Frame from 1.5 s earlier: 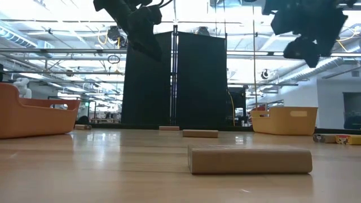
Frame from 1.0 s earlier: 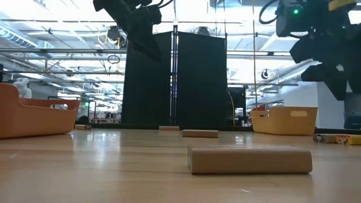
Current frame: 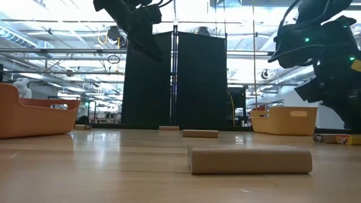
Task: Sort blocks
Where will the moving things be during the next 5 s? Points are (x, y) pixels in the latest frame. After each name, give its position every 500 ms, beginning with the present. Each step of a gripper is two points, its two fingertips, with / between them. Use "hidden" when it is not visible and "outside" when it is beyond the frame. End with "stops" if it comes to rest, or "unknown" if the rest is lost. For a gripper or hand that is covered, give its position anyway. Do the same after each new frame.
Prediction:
yellow snack box: (354, 140) (340, 114) (326, 87) (272, 55) (269, 83) (273, 114) hidden hidden hidden hidden hidden
orange plastic basket: (33, 113) (33, 113) (33, 113) (33, 113) (33, 113) (33, 113) (33, 113) (33, 113) (33, 113) (33, 113) (29, 100)
brown rectangular block: (334, 138) (331, 138) (328, 138) stops
robot's left gripper: (161, 61)/(161, 56) (160, 61)/(161, 56) (161, 61)/(161, 56) (162, 60)/(161, 56) (160, 59)/(159, 51) (136, 65)/(133, 55) (126, 65)/(128, 52) (10, 49)/(11, 35) outside outside outside
robot's right gripper: outside outside outside (278, 59)/(279, 61) (272, 85)/(275, 85) (281, 111)/(284, 110) (281, 116)/(283, 115) (250, 88)/(253, 93) (237, 34)/(237, 42) (237, 27)/(237, 37) (235, 29)/(236, 38)

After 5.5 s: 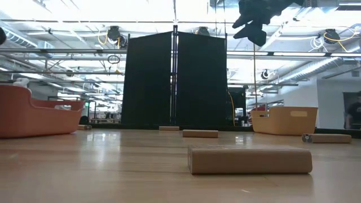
yellow snack box: hidden hidden (149, 2) hidden hidden hidden hidden (259, 68) (267, 80) (271, 100) (272, 109)
robot's left gripper: outside outside (138, 13)/(140, 6) outside outside outside outside (159, 31)/(165, 19) (166, 31)/(171, 17) stops
robot's right gripper: (233, 27)/(234, 36) (228, 22)/(229, 31) outside/(207, 5) outside outside outside outside (231, 51)/(234, 54) (269, 82)/(273, 83) (272, 102)/(276, 102) (274, 109)/(280, 108)

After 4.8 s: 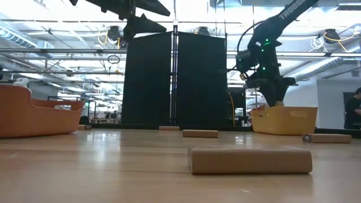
brown rectangular block: (200, 134) (200, 134) (200, 134) (200, 134) (206, 134) (210, 132) (212, 131) hidden hidden hidden hidden
robot's left gripper: (167, 30)/(171, 15) (162, 44)/(167, 32) (175, 84)/(175, 77) (198, 120)/(197, 120) (204, 137)/(205, 139) (205, 140)/(207, 140) (228, 107)/(232, 102) (277, 19)/(287, 7) outside outside outside
robot's right gripper: (274, 109)/(279, 108) (280, 104)/(287, 103) (257, 57)/(265, 64) outside/(258, 10) outside/(262, 6) outside outside outside outside outside outside

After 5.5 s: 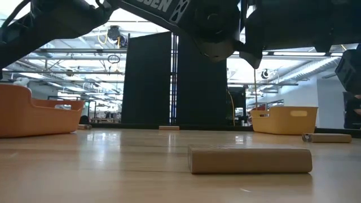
brown rectangular block: (83, 127) (83, 127) (83, 127) (83, 127) (83, 127) (83, 127) (83, 127) (81, 127) (117, 117) (178, 85) (282, 31)
robot's left gripper: outside outside (312, 78)/(332, 56) (177, 81)/(179, 74) (101, 99)/(92, 98) (92, 117)/(79, 117) (90, 127)/(77, 127) (86, 128)/(78, 129) (96, 125)/(91, 126) (184, 85)/(183, 81) (270, 18)/(273, 8)

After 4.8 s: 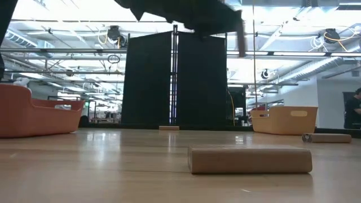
brown rectangular block: (241, 37) (344, 21) hidden hidden hidden hidden hidden hidden hidden hidden hidden
robot's left gripper: (239, 29)/(240, 23) (330, 10)/outside outside outside outside outside (308, 106)/(331, 100) (305, 135)/(327, 137) (306, 136)/(327, 138) (309, 142)/(330, 146) (308, 143)/(330, 147)

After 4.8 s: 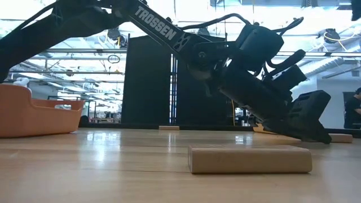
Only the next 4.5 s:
brown rectangular block: (328, 138) (333, 128) (337, 119) (341, 111) hidden hidden hidden hidden hidden hidden
robot's left gripper: (308, 143)/(330, 147) (308, 144)/(330, 147) (312, 145)/(326, 147) (342, 89)/(353, 86) outside outside outside outside (209, 32)/(213, 15) outside
robot's right gripper: (356, 5)/(356, 19) outside outside outside outside outside outside outside outside outside

